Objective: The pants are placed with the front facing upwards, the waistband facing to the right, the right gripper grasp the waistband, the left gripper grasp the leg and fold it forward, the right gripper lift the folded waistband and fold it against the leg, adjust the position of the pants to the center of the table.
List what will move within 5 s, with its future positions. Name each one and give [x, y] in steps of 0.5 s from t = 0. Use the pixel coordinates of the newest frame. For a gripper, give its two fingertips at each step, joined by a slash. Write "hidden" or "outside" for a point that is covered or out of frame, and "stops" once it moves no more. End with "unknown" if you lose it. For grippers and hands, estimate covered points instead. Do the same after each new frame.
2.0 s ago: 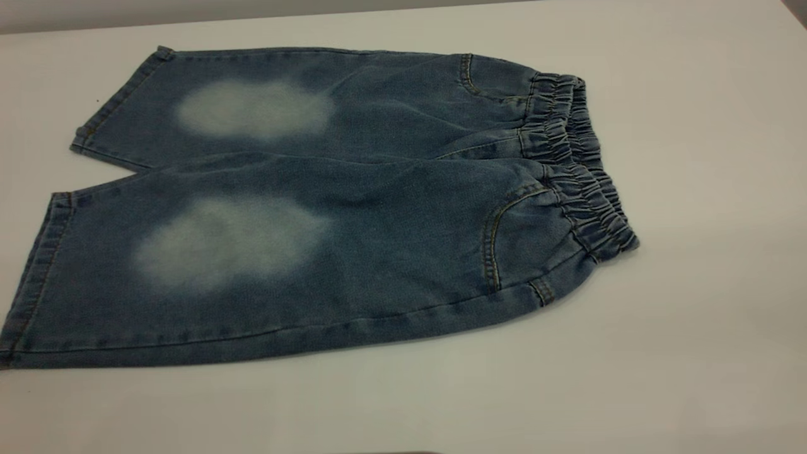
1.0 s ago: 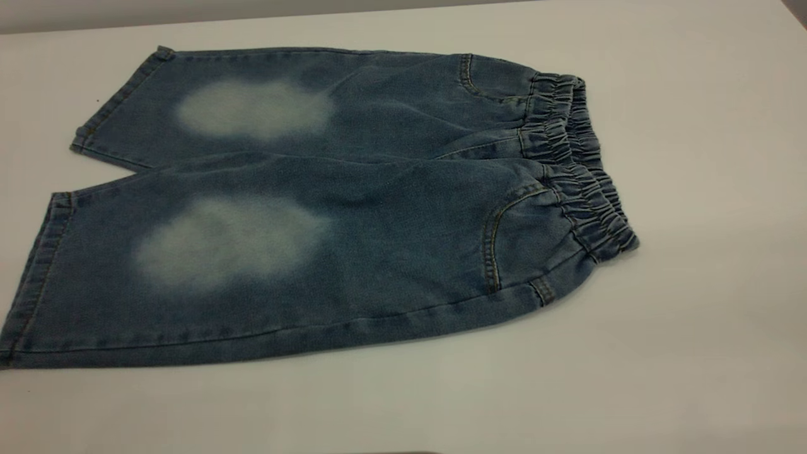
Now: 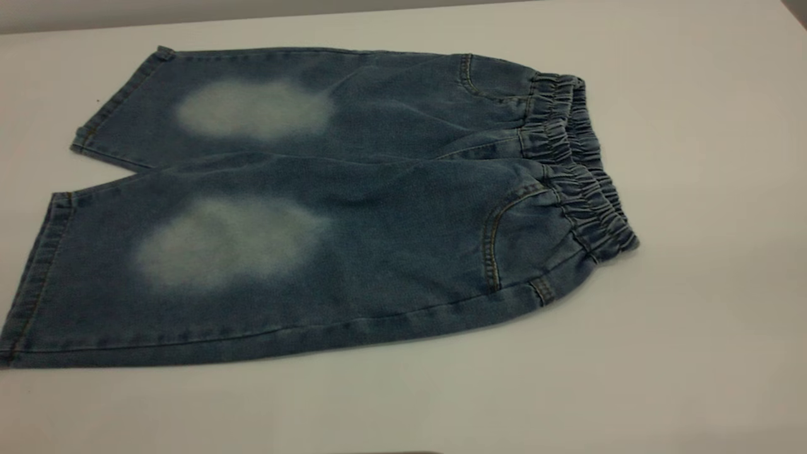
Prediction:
robot's left gripper: outside outside outside outside outside outside outside outside outside outside outside/[12, 214]
robot's right gripper: outside outside [731, 18]/[784, 59] [647, 124]/[690, 164] [620, 202]/[661, 238] [609, 214]/[647, 249] [577, 198]/[605, 237] [554, 138]/[571, 177] [561, 155]/[579, 186] [571, 183]/[572, 186] [573, 170]/[574, 173]

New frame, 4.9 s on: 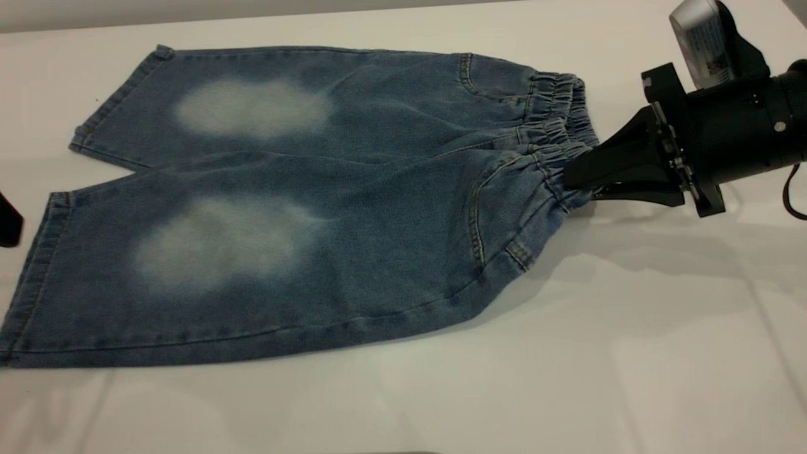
blue denim pants: [304, 203] [304, 203] [304, 203] [301, 202] [328, 176] [363, 144] [403, 122] [415, 117] [421, 117] [422, 113] [422, 110]
robot's left gripper: outside outside/[31, 277] outside/[29, 317] [1, 331]/[17, 329] [2, 281]/[8, 280] outside [95, 14]/[100, 13] outside [184, 4]/[202, 6] [171, 15]/[218, 22] [173, 40]/[217, 47]
robot's right gripper: [572, 171]/[574, 174] [573, 173]/[575, 176] [573, 174]/[575, 176] [574, 176]/[575, 178] [604, 130]/[606, 133] [649, 114]/[651, 117] [690, 72]/[693, 74] [660, 58]/[662, 60] [651, 31]/[674, 47] [639, 44]/[685, 74] [644, 106]/[686, 138]

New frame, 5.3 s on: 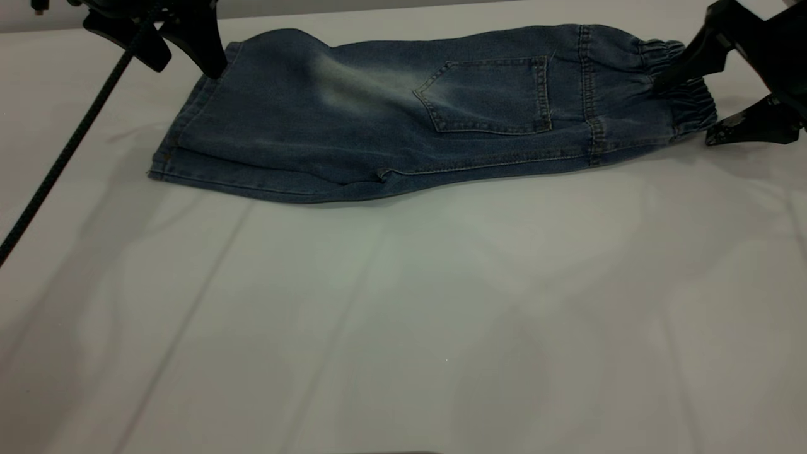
blue denim pants: [422, 110] [416, 109] [409, 99] [415, 106] [407, 108] [390, 106] [385, 106] [380, 110] [373, 114] stops
robot's left gripper: [172, 33]/[217, 39] [261, 36]/[303, 48] [399, 82]/[436, 99] [464, 88]/[501, 108] [319, 2]/[357, 25] [318, 69]/[353, 89] [299, 36]/[337, 56] outside outside outside [327, 78]/[331, 110]
robot's right gripper: [662, 86]/[698, 124] [649, 92]/[653, 98] [654, 2]/[657, 8] outside outside outside outside outside outside/[322, 22] [406, 16]/[445, 42] [536, 63]/[584, 73]

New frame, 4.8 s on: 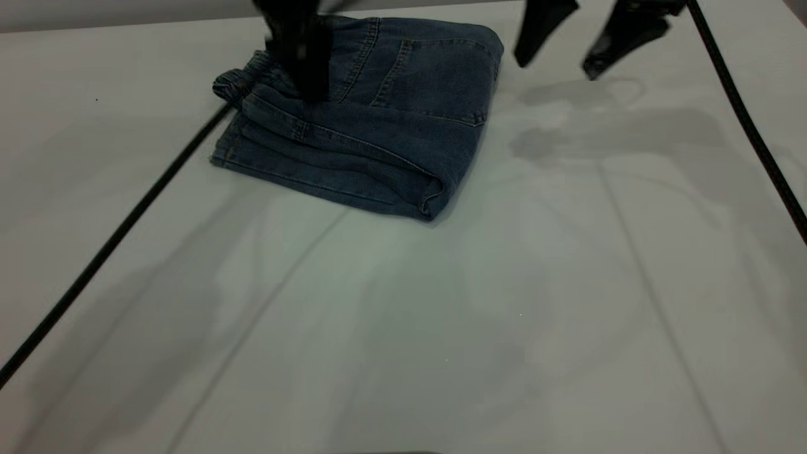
blue denim pants: [368, 115] [369, 116] [381, 116] [393, 117] [405, 117] stops
robot's left gripper: [322, 37]/[330, 69] [334, 99]/[344, 129] [379, 120]/[417, 139] [397, 79]/[438, 97] outside outside outside outside outside outside outside
robot's right gripper: [520, 53]/[567, 65] [537, 64]/[585, 73] [537, 62]/[584, 71] [541, 53]/[589, 63] outside outside outside outside outside outside outside

